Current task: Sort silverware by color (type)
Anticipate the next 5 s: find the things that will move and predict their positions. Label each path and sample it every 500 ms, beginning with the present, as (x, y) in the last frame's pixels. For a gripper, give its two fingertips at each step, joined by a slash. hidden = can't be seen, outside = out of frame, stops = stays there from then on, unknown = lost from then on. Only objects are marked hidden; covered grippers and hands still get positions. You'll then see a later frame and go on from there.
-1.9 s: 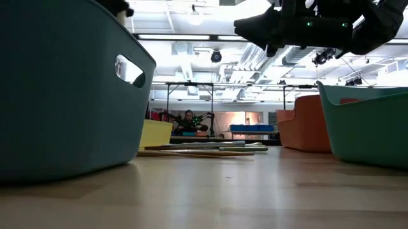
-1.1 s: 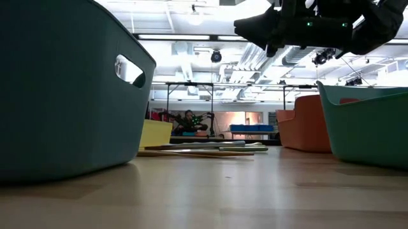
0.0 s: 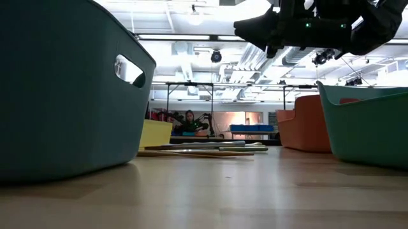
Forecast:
robot's left gripper: (0, 120)/outside (8, 89)/outside outside (136, 18)/(132, 13) (140, 23)/(137, 17) (141, 25)/(138, 18) (141, 22)/(138, 15) stops
robot's right gripper: (234, 25)/(234, 31) (234, 25)/(234, 31) (234, 25)/(234, 31) (234, 25)/(234, 31) (234, 29)/(234, 34) (234, 30)/(234, 34) (233, 29)/(233, 34) (226, 79)/(230, 79) (241, 128)/(241, 126) (240, 136)/(240, 134) (240, 142)/(239, 140)

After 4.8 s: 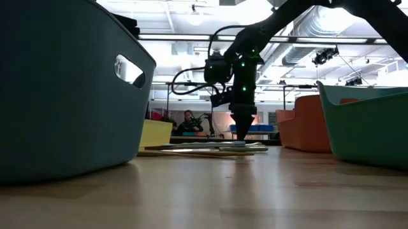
wooden-handled knife: (244, 145) (243, 145) (243, 145) (241, 142) (228, 119) (201, 80) (206, 51) (210, 28) (210, 29) (205, 30) (190, 42)
robot's left gripper: (140, 21)/(138, 14) (140, 21)/(138, 14) (140, 21)/(138, 14) (140, 21)/(138, 14) (140, 21)/(138, 14) (140, 21)/(138, 14) (140, 17)/(137, 9) (140, 17)/(137, 9) (140, 17)/(137, 9) (146, 21)/(144, 13) (184, 36)/(183, 29)
robot's right gripper: (240, 140)/(240, 139) (241, 145)/(241, 143) (242, 149)/(241, 147) (244, 148)/(243, 147) (239, 118)/(239, 118) (215, 91)/(215, 91) (219, 74)/(219, 75) (211, 42)/(211, 43) (211, 42)/(211, 43) (205, 41)/(205, 43) (186, 50)/(186, 51)

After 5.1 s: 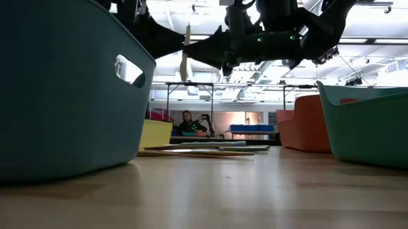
wooden-handled knife: (187, 45) (194, 48) hidden hidden hidden hidden hidden hidden hidden hidden hidden
robot's left gripper: (186, 37)/(186, 30) (188, 33)/(187, 25) (190, 39)/(188, 32) (190, 40)/(188, 33) (189, 40)/(188, 33) (181, 46)/(180, 41) (117, 108)/(116, 109) (116, 122)/(115, 125) (117, 130)/(115, 134) (119, 136)/(116, 140) (119, 135)/(116, 138)
robot's right gripper: (185, 51)/(185, 52) (185, 51)/(185, 51) (185, 52)/(185, 52) (185, 53)/(185, 53) (185, 53)/(185, 53) (193, 60)/(193, 60) (206, 78)/(206, 78) stops

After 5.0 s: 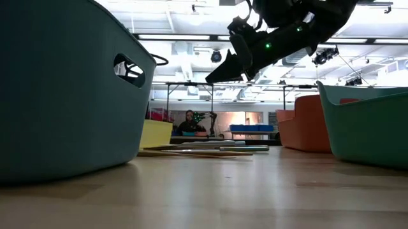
wooden-handled knife: hidden hidden hidden hidden hidden hidden hidden (137, 121) (151, 66) (159, 61) (170, 59)
robot's left gripper: (119, 135)/(116, 138) (121, 131)/(117, 135) (125, 127)/(119, 132) (123, 132)/(117, 136) (121, 139)/(115, 142) (119, 140)/(117, 142) (120, 138)/(118, 139) (142, 106)/(141, 106) (168, 31)/(168, 30) (173, 12)/(173, 11) (181, 12)/(181, 10)
robot's right gripper: (207, 80)/(207, 80) (207, 81)/(207, 81) (207, 81)/(207, 81) (207, 81)/(207, 81) (207, 81)/(207, 81) (207, 81)/(207, 81) (207, 81)/(207, 81) (208, 83)/(208, 83) (205, 77)/(205, 77) (187, 58)/(187, 58) (183, 39)/(187, 47)

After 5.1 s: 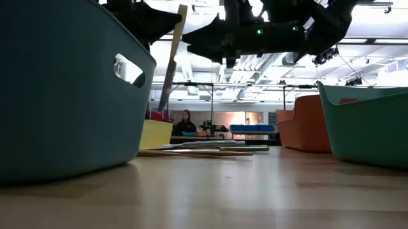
wooden-handled knife: (173, 59) (176, 60) (157, 45) hidden hidden hidden hidden hidden hidden hidden hidden
blue-gray plastic basket: (70, 92) (70, 92) (70, 92) (70, 92) (70, 92) (70, 92) (68, 92) (62, 91) stops
robot's left gripper: (183, 11)/(183, 10) (185, 13)/(185, 11) outside outside outside outside (76, 56)/(74, 55) (73, 88)/(66, 87) (77, 86)/(66, 84) (154, 17)/(149, 15) (171, 24)/(170, 20)
robot's right gripper: (183, 40)/(187, 48) (183, 42)/(187, 50) (200, 52)/(205, 56) (219, 41)/(222, 45) (223, 49)/(223, 50) (223, 48)/(223, 48) (223, 50)/(223, 50) (223, 52)/(223, 52) (223, 52)/(223, 52) (224, 53)/(224, 53) (224, 56)/(224, 56)

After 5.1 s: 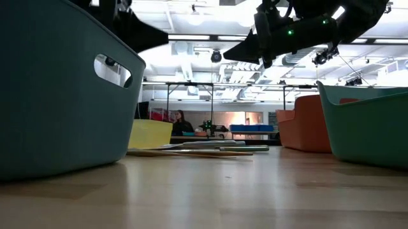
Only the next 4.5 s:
robot's right gripper: (224, 56)/(224, 56) (224, 55)/(224, 55) (224, 56)/(224, 56) (225, 61)/(225, 61) (225, 61)/(225, 61) (223, 58)/(223, 58) (223, 92)/(224, 95) (222, 139)/(223, 137) (225, 146)/(226, 142) (227, 154)/(226, 150)

